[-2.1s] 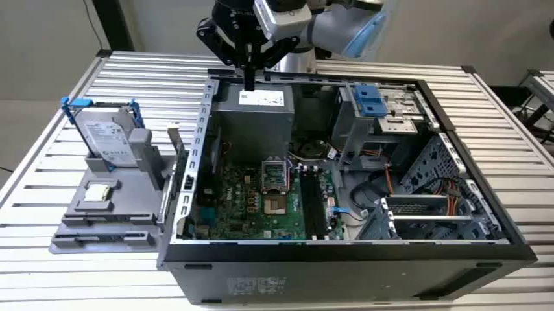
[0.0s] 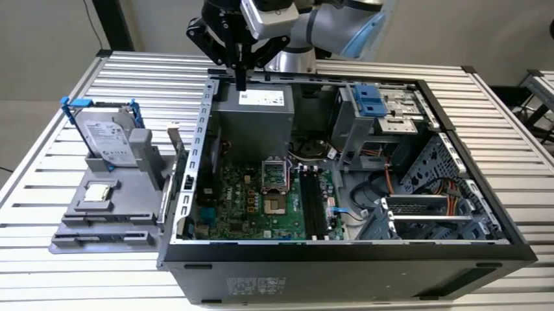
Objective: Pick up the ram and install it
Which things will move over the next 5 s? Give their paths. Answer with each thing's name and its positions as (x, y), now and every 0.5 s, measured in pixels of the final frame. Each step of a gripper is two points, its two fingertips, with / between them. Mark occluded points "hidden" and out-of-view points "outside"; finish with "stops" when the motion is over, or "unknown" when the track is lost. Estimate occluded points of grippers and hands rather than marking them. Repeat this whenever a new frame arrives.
gripper: (243, 87)/(243, 87) (238, 87)/(238, 87) (233, 87)/(233, 87) (225, 87)/(225, 87) (216, 86)/(216, 86) (206, 86)/(206, 86) (195, 85)/(195, 85) (184, 85)/(184, 85) (172, 85)/(172, 85) (162, 84)/(162, 84) (152, 84)/(152, 84)

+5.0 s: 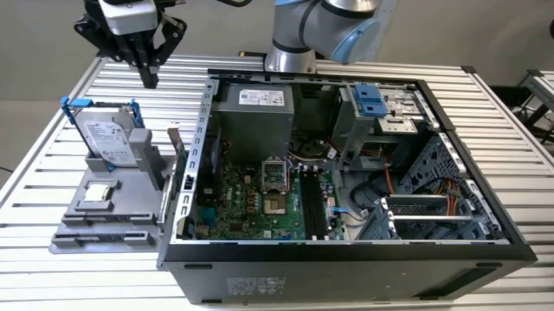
gripper: (152, 84)/(152, 84) (141, 83)/(141, 83) (131, 83)/(131, 83) (120, 82)/(120, 82) (109, 82)/(109, 82) (98, 82)/(98, 82) (87, 81)/(87, 81) (79, 81)/(79, 81) (74, 81)/(74, 81) stops

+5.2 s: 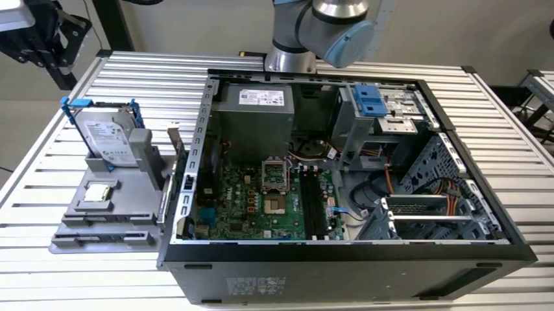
gripper: (70, 84)/(70, 84) (67, 89)/(67, 89) (63, 94)/(63, 94) (61, 97)/(61, 97) (59, 101)/(59, 101) (56, 105)/(56, 105) (54, 109)/(54, 109) (50, 114)/(50, 114) (49, 120)/(49, 120) (44, 127)/(44, 127) (39, 135)/(39, 135)

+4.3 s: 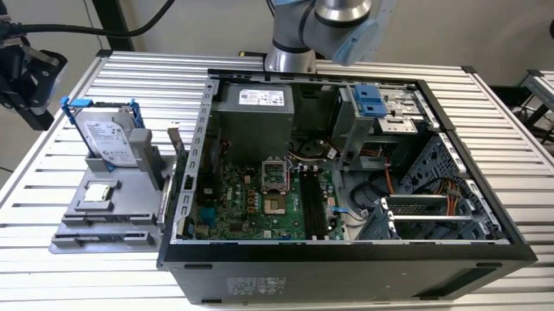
gripper: (46, 124)/(46, 124) (41, 133)/(41, 133) (38, 136)/(38, 136) stops

